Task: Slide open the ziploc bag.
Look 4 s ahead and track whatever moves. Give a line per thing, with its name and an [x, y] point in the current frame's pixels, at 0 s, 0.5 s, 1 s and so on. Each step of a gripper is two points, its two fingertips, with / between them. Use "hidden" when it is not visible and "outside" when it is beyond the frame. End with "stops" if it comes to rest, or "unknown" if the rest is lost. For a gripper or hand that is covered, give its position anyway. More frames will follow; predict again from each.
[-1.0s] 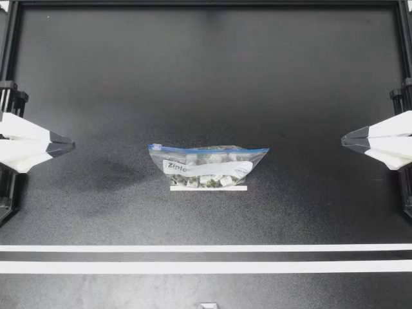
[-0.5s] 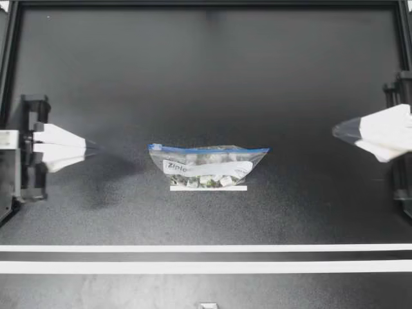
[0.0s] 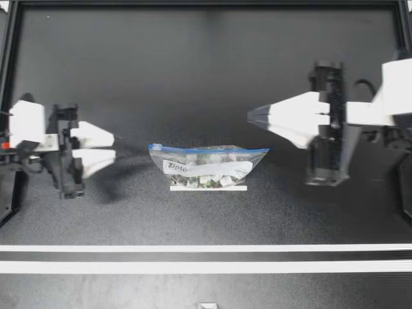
robot's left gripper: [121, 135]/[122, 147] [153, 135]/[155, 162] [155, 146]/[155, 149] [156, 148]/[156, 148] [157, 148]/[157, 148] [157, 149]/[157, 149] [155, 149]/[155, 149] [155, 147]/[155, 147] [154, 143]/[155, 152]
robot's right gripper: [256, 115]/[256, 114] [193, 138]/[195, 102] [163, 154]/[165, 117] [166, 165]/[167, 129] [167, 159]/[167, 136] [182, 155]/[182, 150] [232, 152]/[231, 147] [274, 148]/[273, 143] [272, 155]/[272, 136]

